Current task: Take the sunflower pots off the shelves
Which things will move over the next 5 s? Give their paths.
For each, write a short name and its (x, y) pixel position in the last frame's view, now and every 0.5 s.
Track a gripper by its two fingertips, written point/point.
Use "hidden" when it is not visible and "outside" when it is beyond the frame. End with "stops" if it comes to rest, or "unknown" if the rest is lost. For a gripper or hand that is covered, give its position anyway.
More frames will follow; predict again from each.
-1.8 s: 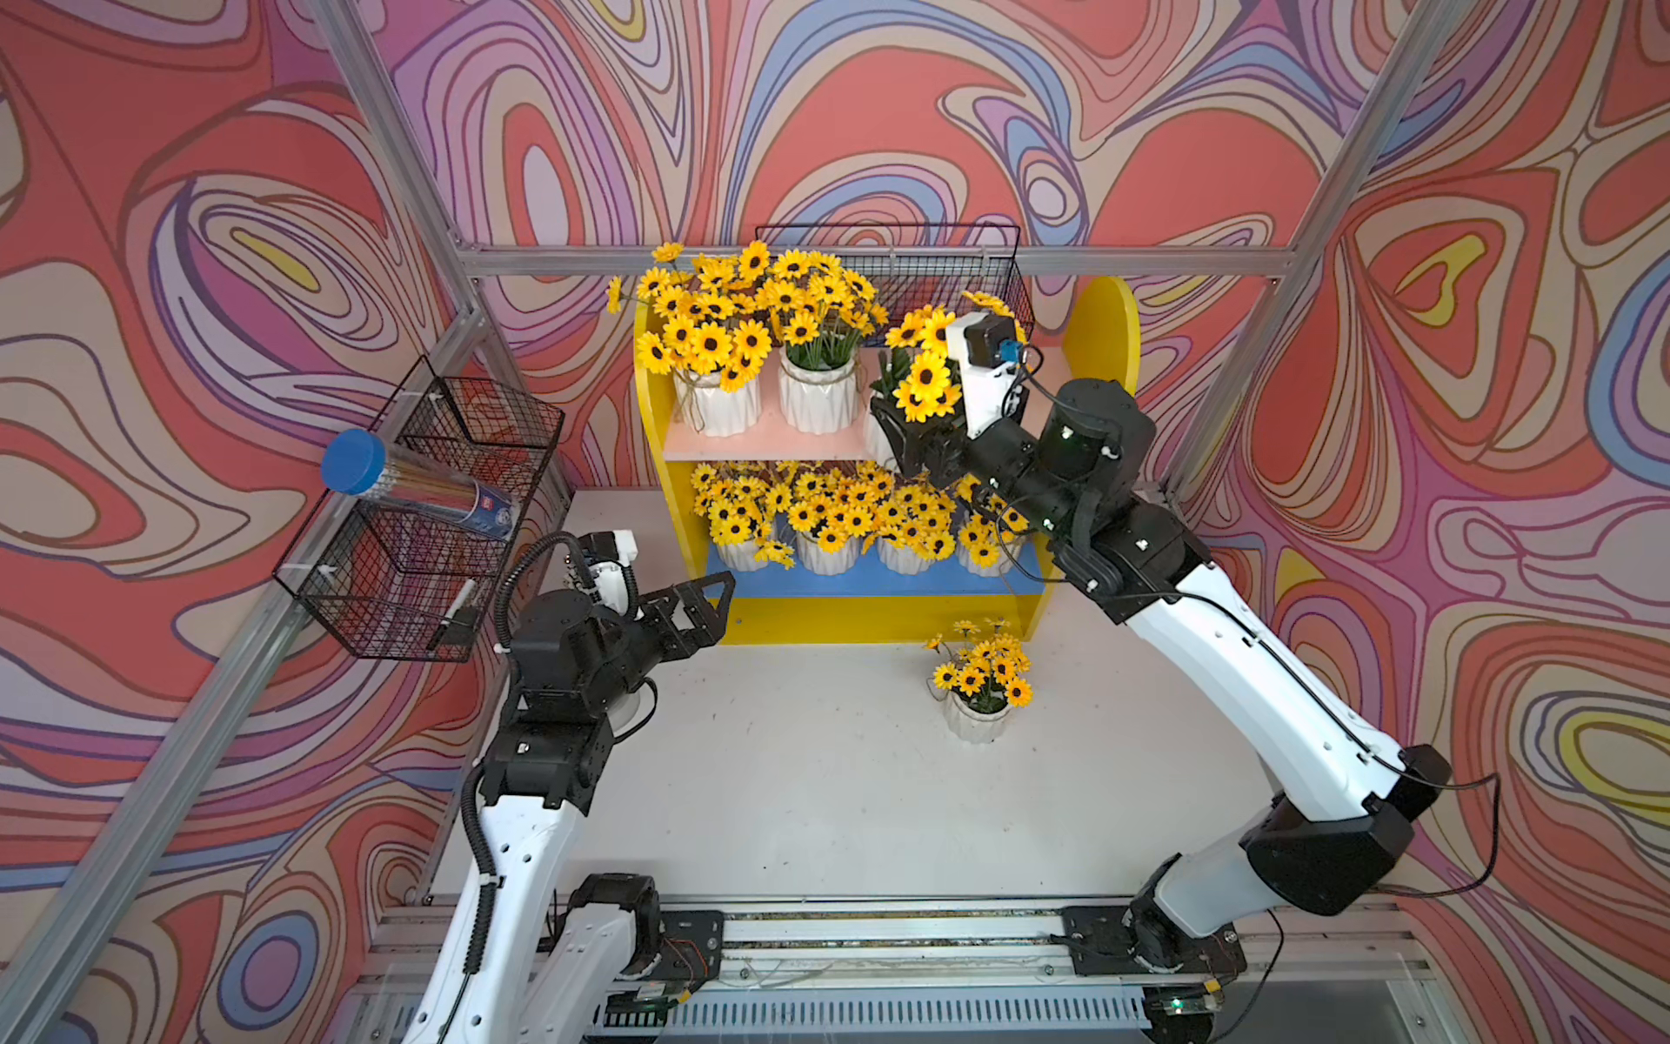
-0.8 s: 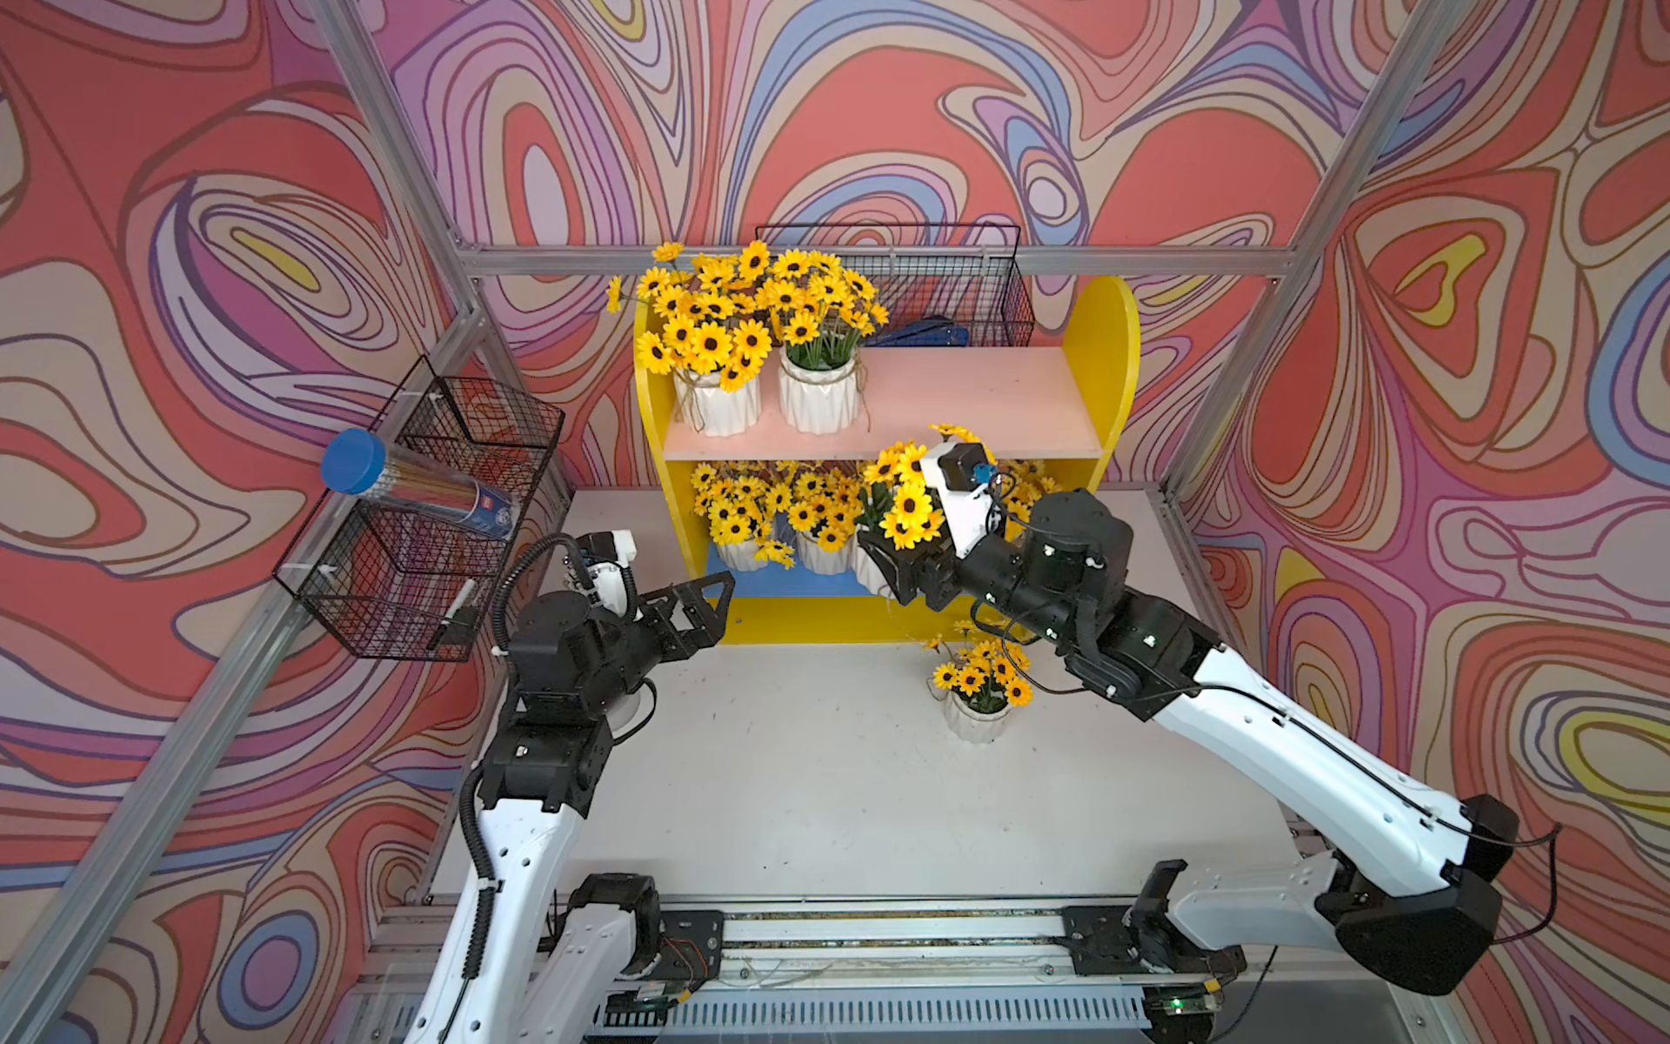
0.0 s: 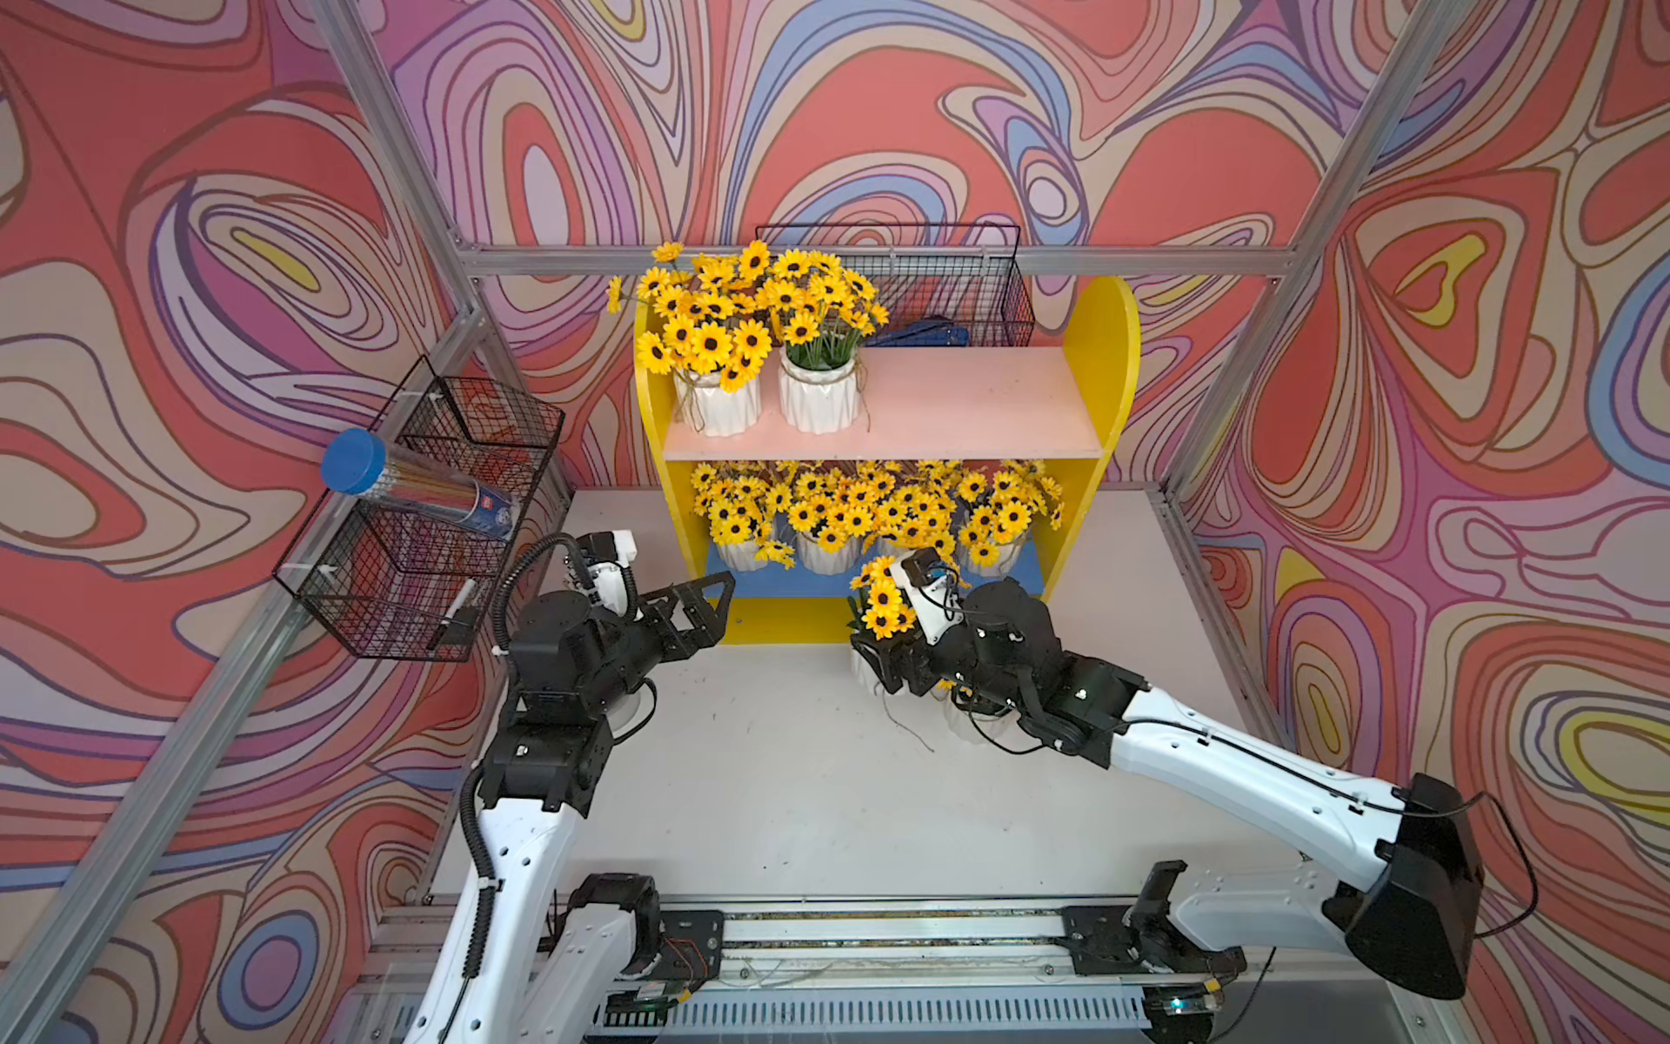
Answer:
white sunflower pot: (892, 624) (885, 658) (885, 670) (886, 675) (895, 680) (898, 681) (896, 686) (895, 692) (892, 694) stops
robot's right gripper: (853, 638)/(900, 602) (849, 684)/(892, 653) (850, 699)/(894, 671) (852, 698)/(896, 671) (863, 701)/(908, 675) (864, 704)/(910, 679) (863, 706)/(909, 680) (857, 726)/(909, 694) (846, 705)/(899, 669) (846, 662)/(904, 623) (833, 608)/(896, 564)

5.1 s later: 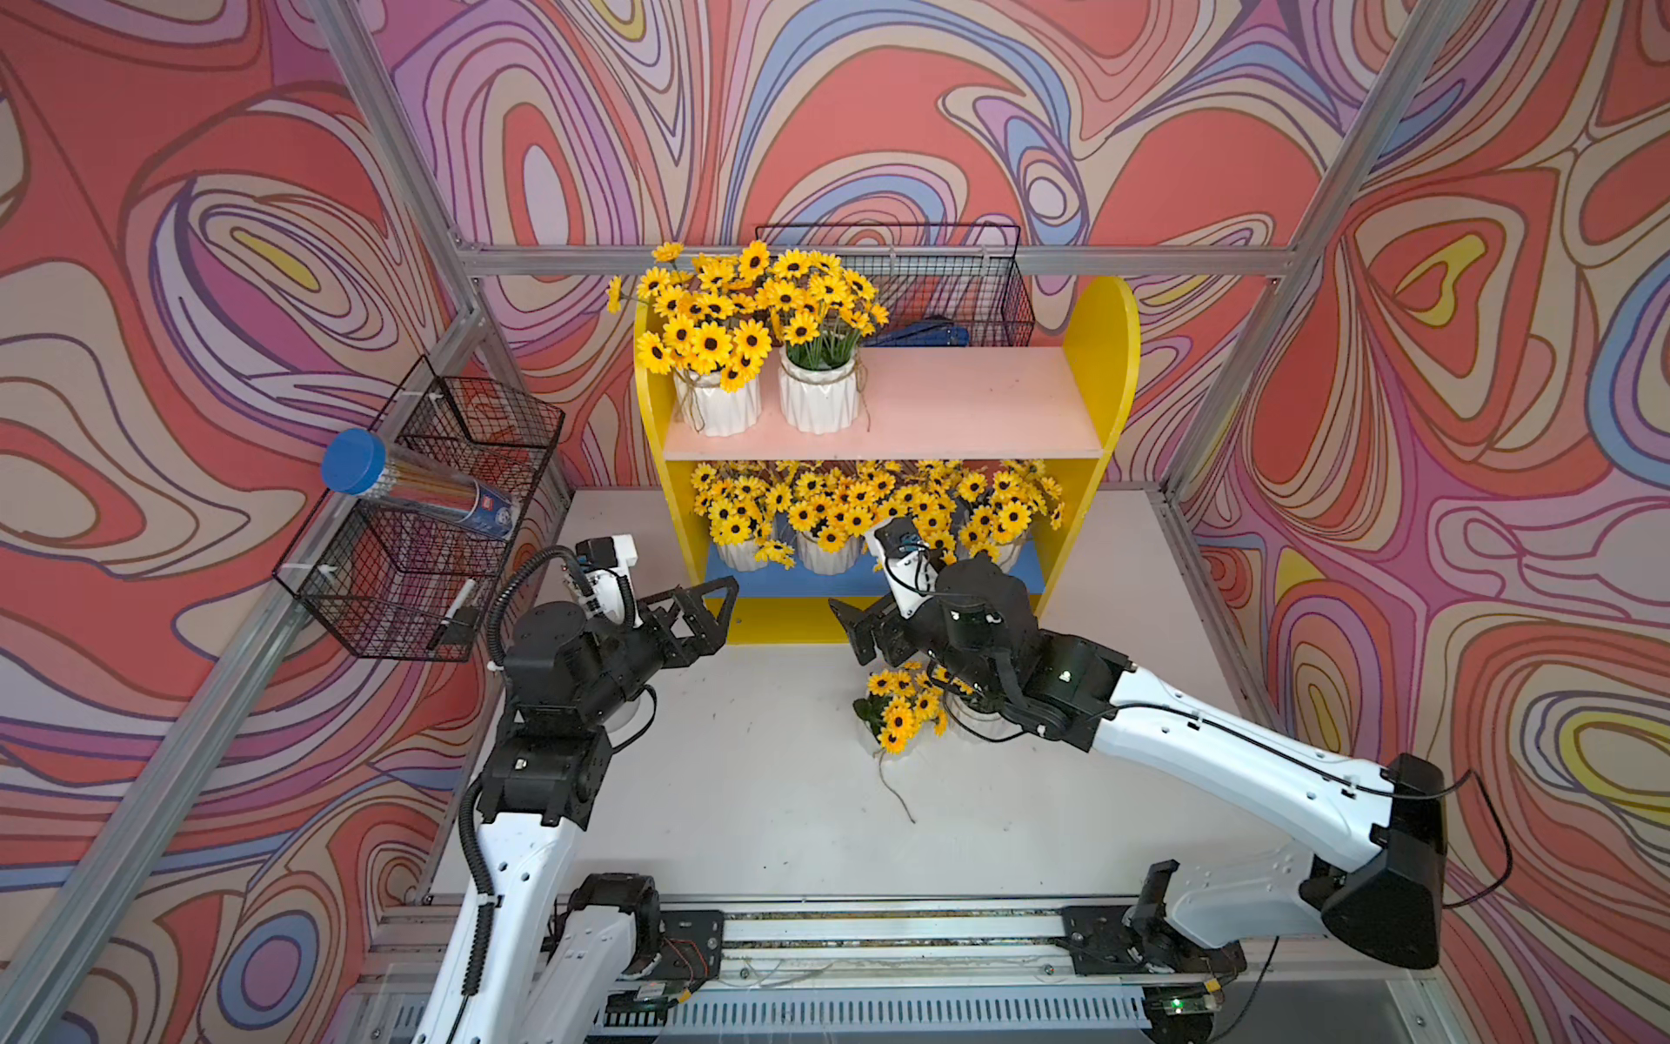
white sunflower pot: (819, 342) (819, 342) (819, 342) (817, 342) (815, 342) (812, 342) (813, 343) (817, 345) (837, 347) (867, 335) (871, 375)
robot's right gripper: (831, 602)/(895, 558) (811, 521)/(882, 472) (789, 412)/(866, 373) (790, 386)/(863, 353) (782, 378)/(850, 347) (777, 369)/(839, 341) (775, 370)/(838, 340) (785, 377)/(847, 343) (803, 378)/(867, 341) (832, 367)/(902, 328) (835, 415)/(902, 371)

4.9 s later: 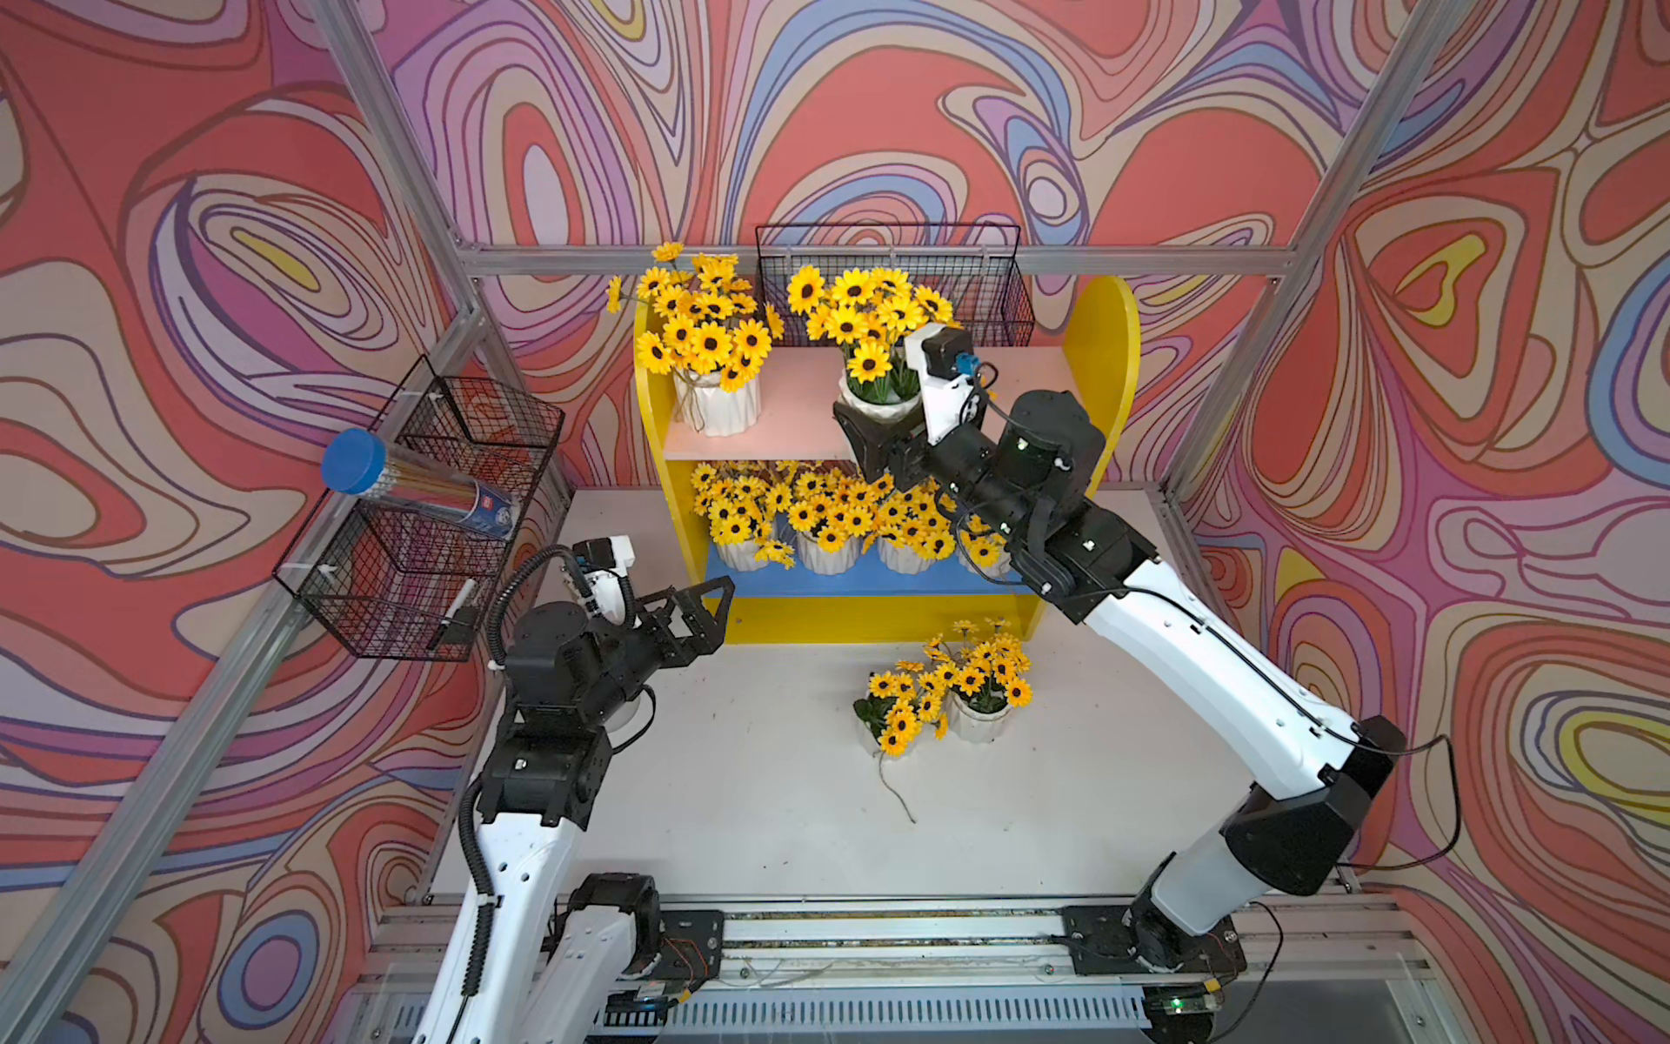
white sunflower pot: (874, 365) (848, 438) (827, 537) (792, 606) (754, 671) (746, 699) (725, 705) (718, 701) (710, 697) (714, 698) (722, 704)
robot's left gripper: (677, 592)/(731, 582) (671, 594)/(727, 582) (649, 612)/(709, 592) (652, 679)/(705, 644) (639, 716)/(690, 672) (633, 707)/(687, 665) (631, 695)/(688, 656) (637, 682)/(693, 644) (641, 682)/(695, 646) (637, 687)/(691, 652) (634, 693)/(688, 659)
robot's right gripper: (838, 406)/(905, 363) (814, 482)/(876, 426) (803, 580)/(856, 527) (769, 657)/(815, 608) (742, 715)/(785, 665) (728, 743)/(769, 697) (696, 744)/(739, 698) (689, 732)/(736, 691) (688, 730)/(736, 691) (689, 730)/(739, 695) (689, 743)/(744, 706)

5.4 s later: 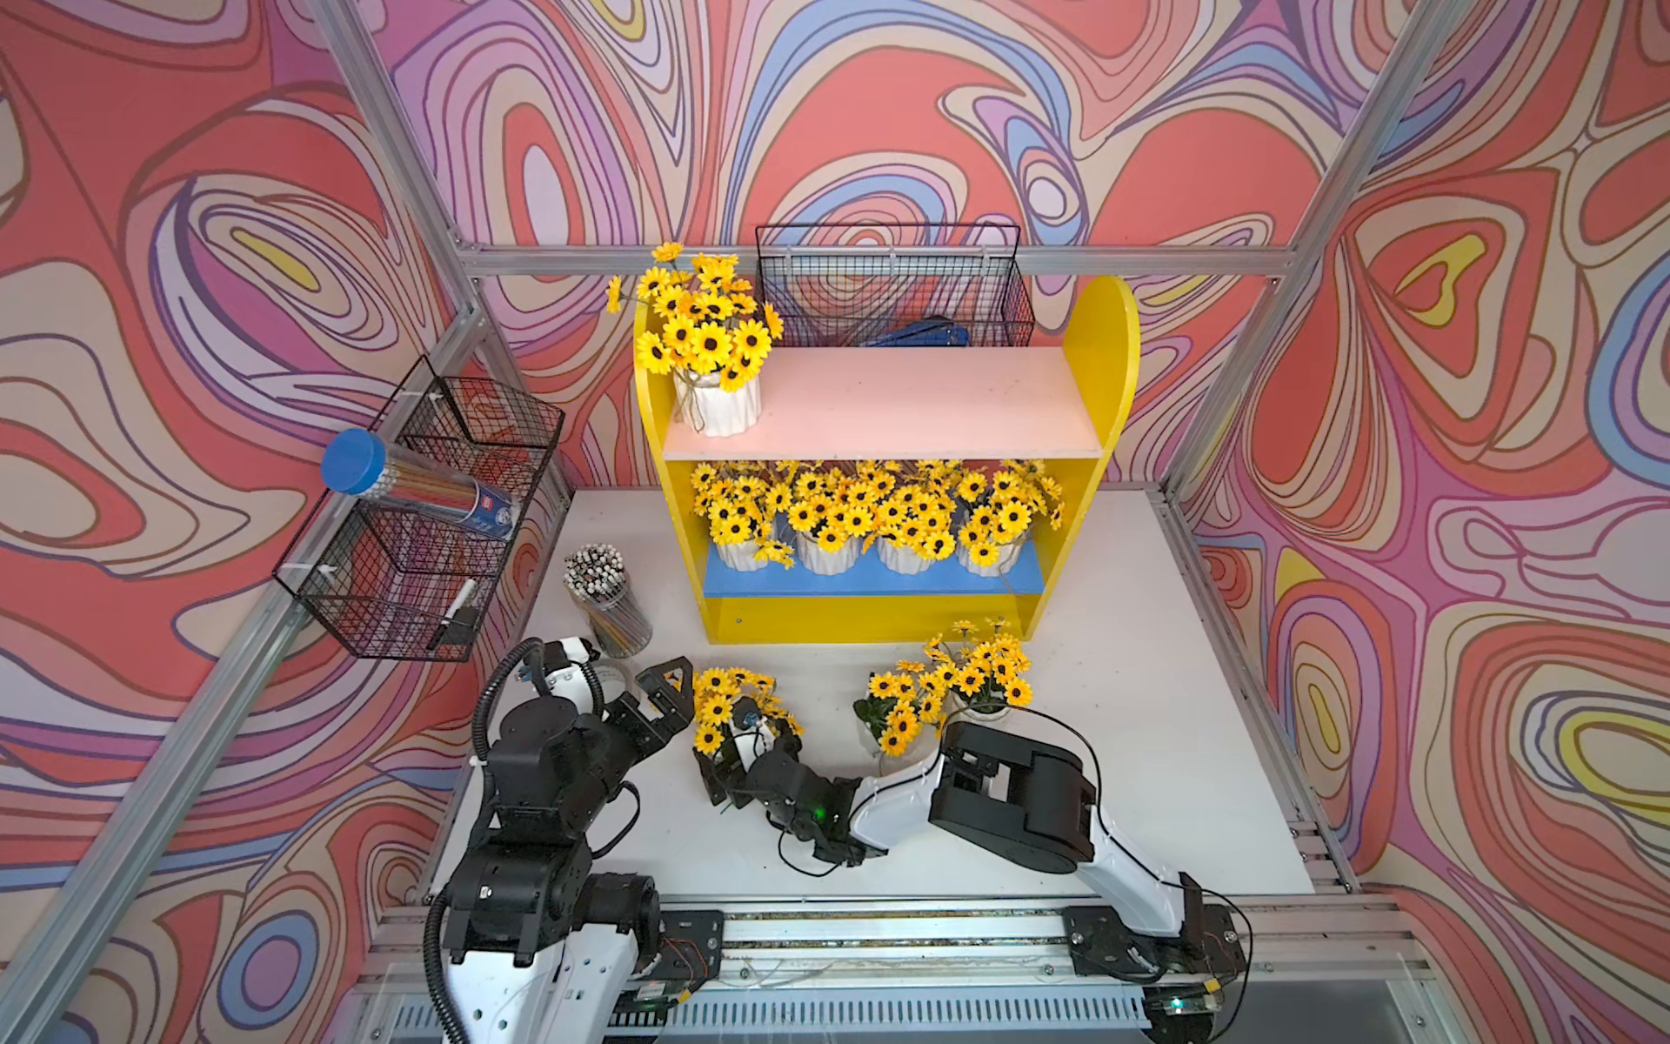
white sunflower pot: (738, 720) (754, 723) (770, 737) (776, 740) (772, 731) (761, 710) (766, 701) (758, 694) (751, 689) (751, 676) (751, 663)
robot's left gripper: (635, 697)/(688, 661) (636, 696)/(689, 660) (640, 688)/(693, 653) (644, 681)/(698, 648) (653, 663)/(706, 639) (657, 653)/(710, 629) (672, 679)/(715, 651) (684, 762)/(721, 725) (717, 767)/(754, 734) (725, 760)/(762, 726) (709, 751)/(746, 713)
robot's right gripper: (699, 754)/(754, 716) (726, 755)/(781, 719) (746, 771)/(799, 729) (751, 791)/(801, 743) (750, 771)/(798, 725) (728, 740)/(774, 697) (745, 747)/(791, 704) (740, 741)/(787, 700) (737, 742)/(786, 701) (743, 733)/(794, 697) (735, 789)/(786, 745)

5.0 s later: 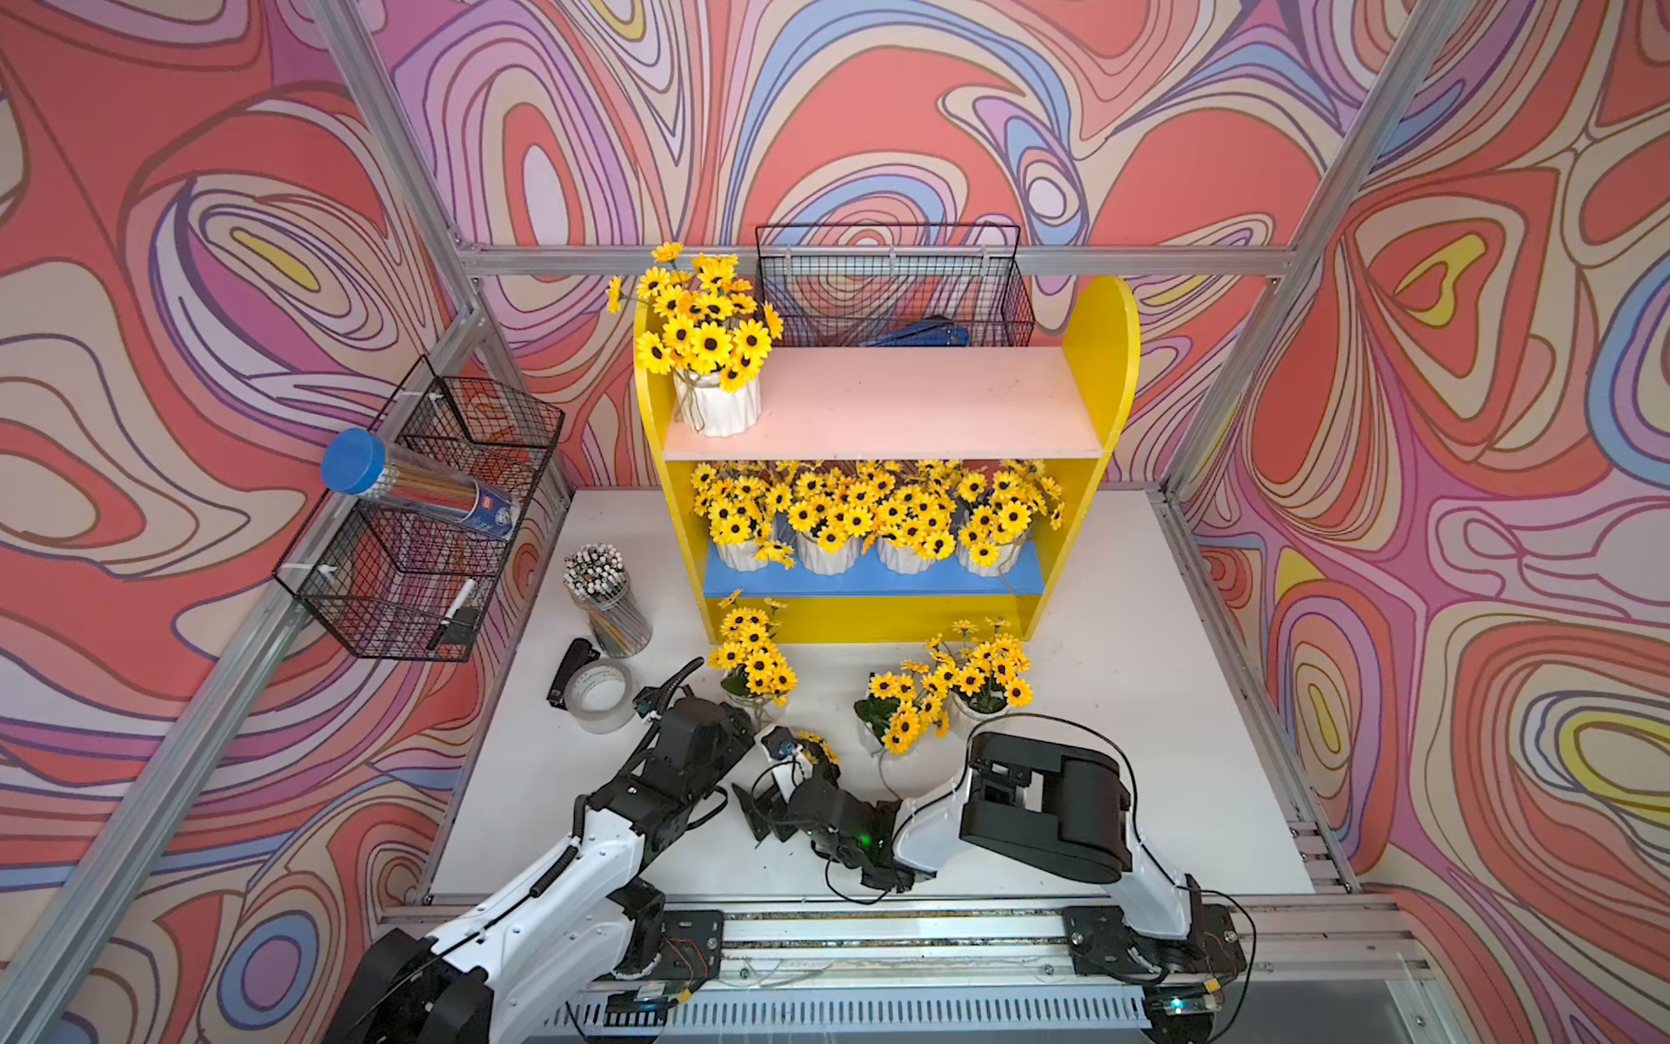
robot's left gripper: (709, 751)/(746, 713) (702, 732)/(740, 693) (657, 735)/(708, 690) (672, 608)/(740, 598) (704, 489)/(790, 512) (717, 442)/(803, 463) (716, 423)/(803, 441) (681, 413)/(766, 424) (688, 407)/(771, 418) (695, 400)/(777, 411) (682, 387)/(767, 397)
robot's right gripper: (735, 788)/(786, 745) (752, 799)/(805, 752) (726, 763)/(787, 704) (789, 722)/(856, 670) (827, 679)/(897, 637) (821, 664)/(886, 623) (823, 667)/(887, 627) (826, 665)/(889, 625) (825, 663)/(887, 623) (820, 667)/(881, 625) (814, 673)/(873, 630)

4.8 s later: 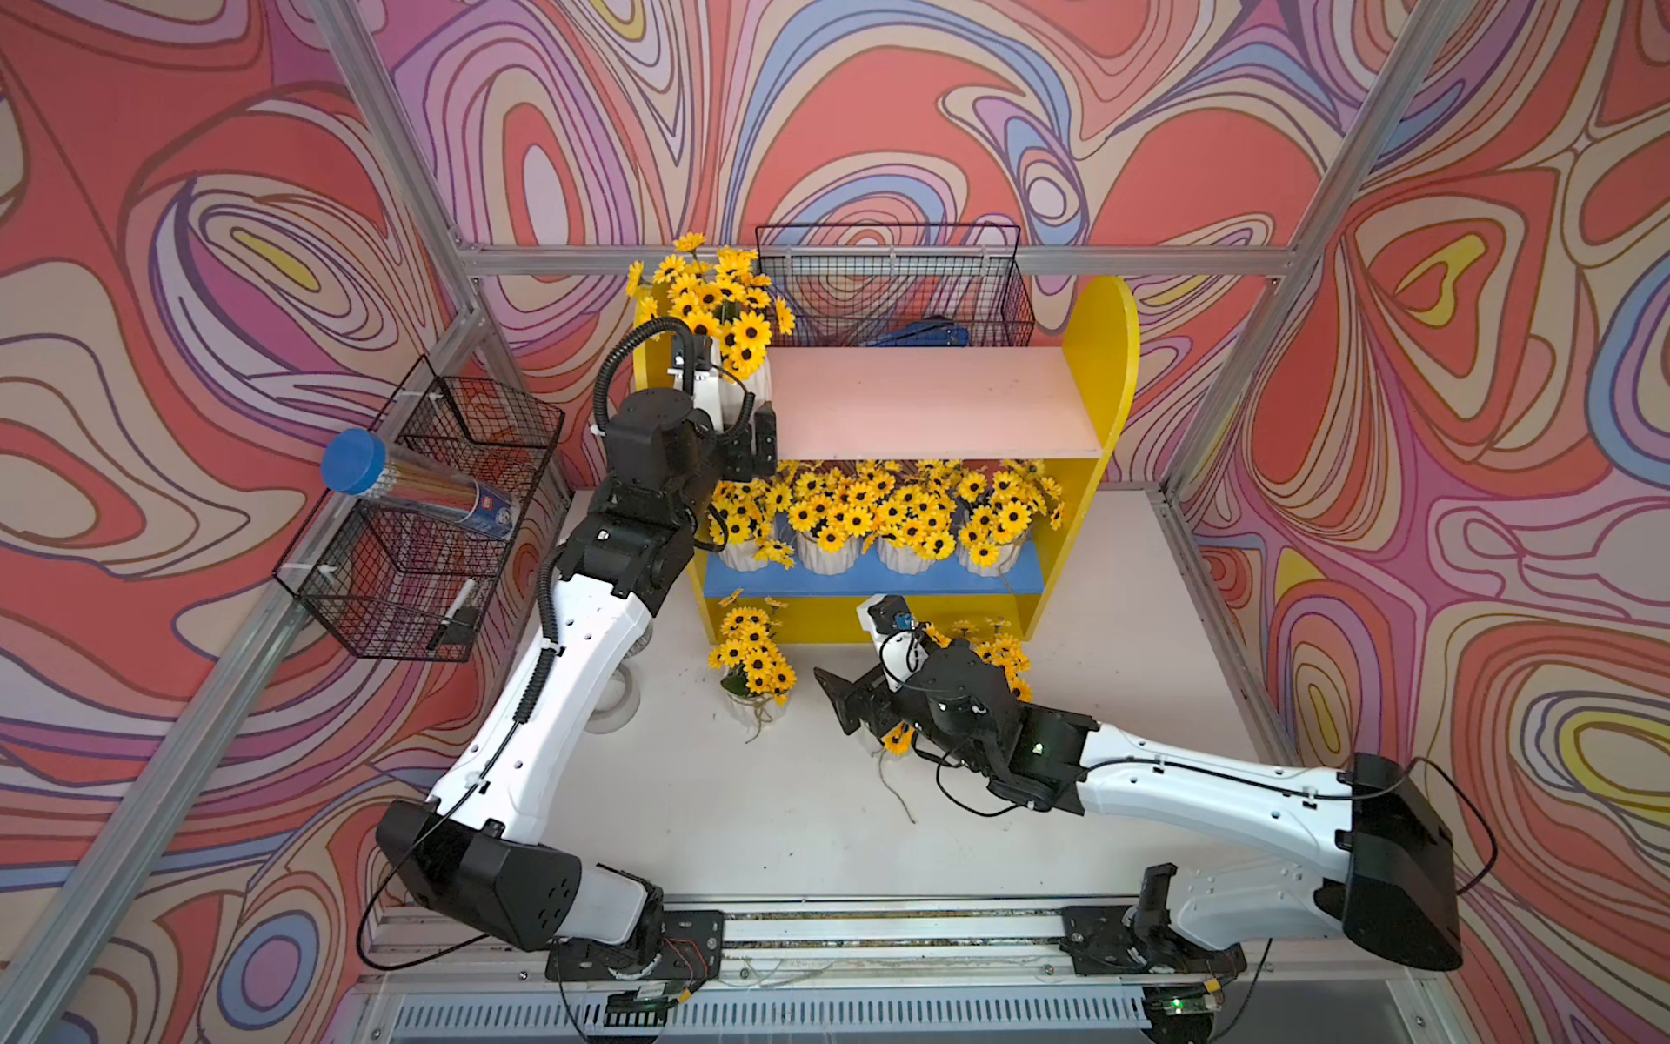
robot's left gripper: (685, 396)/(769, 405) (683, 364)/(769, 373) (691, 355)/(776, 363) (693, 348)/(777, 355) (695, 347)/(778, 354) (698, 347)/(777, 354) (699, 344)/(777, 351) (698, 348)/(777, 357) (701, 356)/(780, 368) (708, 364)/(786, 379) (719, 364)/(796, 381)
robot's right gripper: (816, 671)/(876, 628) (814, 673)/(873, 630) (814, 670)/(873, 627) (814, 670)/(872, 626) (813, 670)/(871, 625) (812, 671)/(870, 626) (812, 672)/(870, 627) (812, 671)/(869, 625) (817, 663)/(875, 620) (833, 645)/(894, 606) (842, 638)/(903, 600)

